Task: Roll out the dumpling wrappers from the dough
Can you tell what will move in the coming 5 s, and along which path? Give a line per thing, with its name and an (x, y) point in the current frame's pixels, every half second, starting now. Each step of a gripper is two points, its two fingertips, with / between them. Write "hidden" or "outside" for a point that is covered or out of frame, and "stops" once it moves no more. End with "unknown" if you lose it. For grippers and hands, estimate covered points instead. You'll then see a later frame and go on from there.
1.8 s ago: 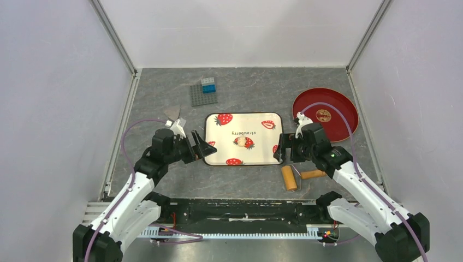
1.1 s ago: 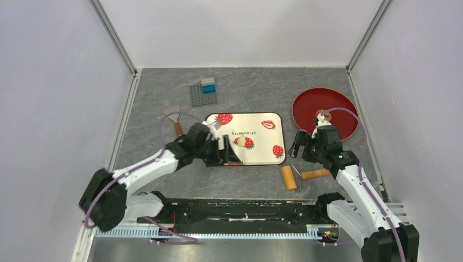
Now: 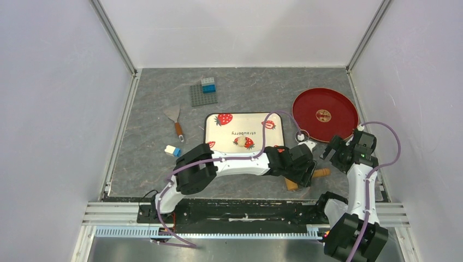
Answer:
wooden dough roller: (302, 177) (296, 179) (290, 182) (282, 185) (261, 172) (232, 153) (228, 155) (229, 157) (229, 159) stops
robot's left gripper: (297, 178)/(310, 184) (293, 182)/(302, 187) (281, 184)/(291, 190) (278, 189)/(278, 189) (259, 177)/(259, 177) (229, 158)/(229, 158) (222, 161)/(222, 161) (224, 164)/(224, 164) (225, 168)/(225, 168) stops
robot's right gripper: (321, 156)/(340, 168) (321, 156)/(340, 168) (316, 155)/(334, 166) (310, 154)/(327, 162) (305, 152)/(321, 160) (293, 146)/(306, 150) (263, 147)/(271, 148) (237, 158)/(245, 158) (234, 158)/(239, 159) (233, 160)/(238, 160) (231, 161)/(237, 161)

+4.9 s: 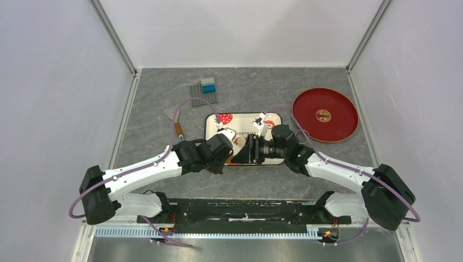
wooden dough roller: (230, 161) (231, 161) (231, 162) (234, 162) (237, 161) (235, 160) (229, 154) (226, 150) stops
robot's left gripper: (221, 166)/(221, 166) (221, 168)/(221, 168) (219, 167)/(219, 167) (216, 160)/(230, 167) (228, 166)/(237, 170) (233, 167)/(234, 167) (223, 159)/(223, 159) stops
robot's right gripper: (232, 161)/(238, 161) (231, 162)/(237, 162) (233, 163)/(236, 163) (239, 164)/(242, 163) (242, 160)/(245, 157) (242, 158)/(245, 155) (239, 153)/(249, 145) (234, 155)/(241, 152) (235, 157)/(238, 156) stops

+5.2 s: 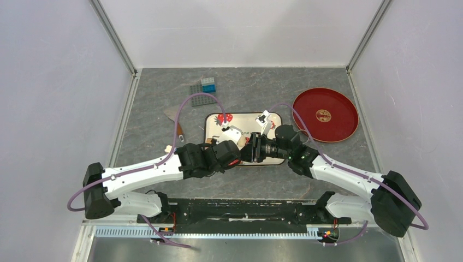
wooden dough roller: (226, 151) (231, 153) (249, 151) (257, 145) (258, 144) (260, 141) (263, 136) (263, 135) (264, 134) (265, 130) (259, 127)
strawberry print tray: (244, 139) (244, 139) (244, 139) (244, 139) (244, 141) (247, 147) (251, 151) stops
piece of pale dough: (242, 142) (242, 142) (242, 142) (242, 142) hidden hidden hidden (250, 156) stops
robot's left gripper: (221, 158)/(221, 158) (223, 157)/(238, 165) (213, 147)/(228, 145) (203, 155)/(212, 151) (209, 159)/(209, 159) (213, 171)/(213, 171) (207, 172)/(214, 170) (207, 171)/(214, 169) (210, 170)/(212, 169) stops
robot's right gripper: (234, 157)/(237, 156) (237, 159)/(241, 158) (255, 154)/(259, 153) (261, 149)/(266, 149) (262, 148)/(267, 147) (264, 147)/(269, 146) (267, 130)/(272, 129) (266, 134)/(272, 133) (266, 133)/(272, 132) (269, 127)/(275, 126) (262, 125)/(268, 124)

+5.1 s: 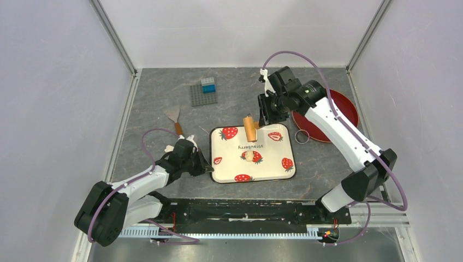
wooden dough roller: (258, 127) (256, 132) (255, 139) (253, 144) (253, 145) (253, 145) (253, 145) (253, 146) (252, 147) stops
robot's right gripper: (260, 125)/(266, 123) (258, 125)/(264, 123) (254, 137)/(260, 135) (253, 142)/(259, 139) (252, 143)/(258, 140) (253, 145)/(259, 142) (253, 147)/(258, 143) (252, 148)/(257, 144) (252, 150)/(257, 147) stops

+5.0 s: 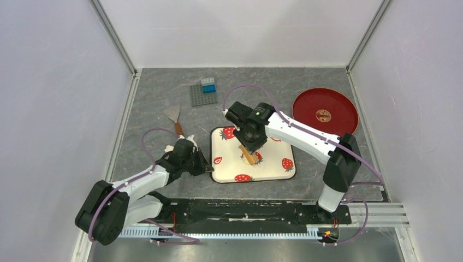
wooden dough roller: (250, 149) (250, 149) (250, 149) (249, 149) (248, 150) (247, 151) (241, 167) (244, 172) (250, 161) (252, 150) (252, 147)
strawberry print tray: (252, 153) (252, 153) (252, 153) (252, 153) (252, 153) (252, 153) (254, 158) (256, 164) (254, 161) (251, 156) (249, 154)
piece of pale dough: (248, 159) (248, 159) (248, 159) (247, 159) (247, 159) (246, 160) (242, 171) (247, 175) (252, 170) (252, 163) (251, 159)
robot's left gripper: (212, 170)/(212, 170) (212, 170)/(212, 170) (212, 170)/(212, 170) (212, 170)/(212, 170) (212, 170)/(212, 170) (212, 170)/(212, 170) (212, 170)/(212, 170) (213, 171)/(214, 171) (213, 171)/(213, 171) (209, 170)/(210, 170) (203, 160)/(207, 159)
robot's right gripper: (251, 154)/(256, 150) (250, 154)/(254, 150) (247, 153)/(252, 149) (248, 154)/(252, 150) (247, 154)/(251, 150) (245, 154)/(249, 150) (232, 154)/(237, 151) (236, 161)/(241, 158) (247, 144)/(253, 142) (249, 138)/(255, 136) (250, 132)/(256, 132)

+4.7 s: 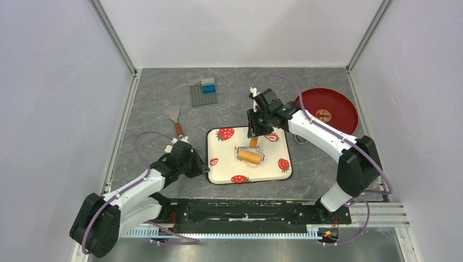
wooden dough roller: (252, 148) (252, 145) (257, 146) (260, 145) (263, 140) (262, 137) (261, 136) (259, 138) (256, 146) (255, 153) (256, 155)
robot's left gripper: (205, 170)/(208, 169) (213, 160)/(214, 159) (246, 154)/(246, 154) (247, 157)/(247, 157) (241, 154)/(244, 154) (256, 146)/(263, 147) (264, 143)/(270, 144) (265, 143)/(265, 143) (251, 155)/(251, 155) (252, 163)/(252, 163) (252, 165)/(252, 165)
robot's right gripper: (249, 135)/(254, 135) (253, 132)/(258, 132) (261, 133)/(265, 135) (264, 132)/(268, 134) (266, 128)/(271, 130) (267, 125)/(272, 127) (267, 124)/(272, 126) (266, 125)/(273, 128) (263, 133)/(280, 131) (259, 155)/(268, 153) (257, 157)/(264, 154)

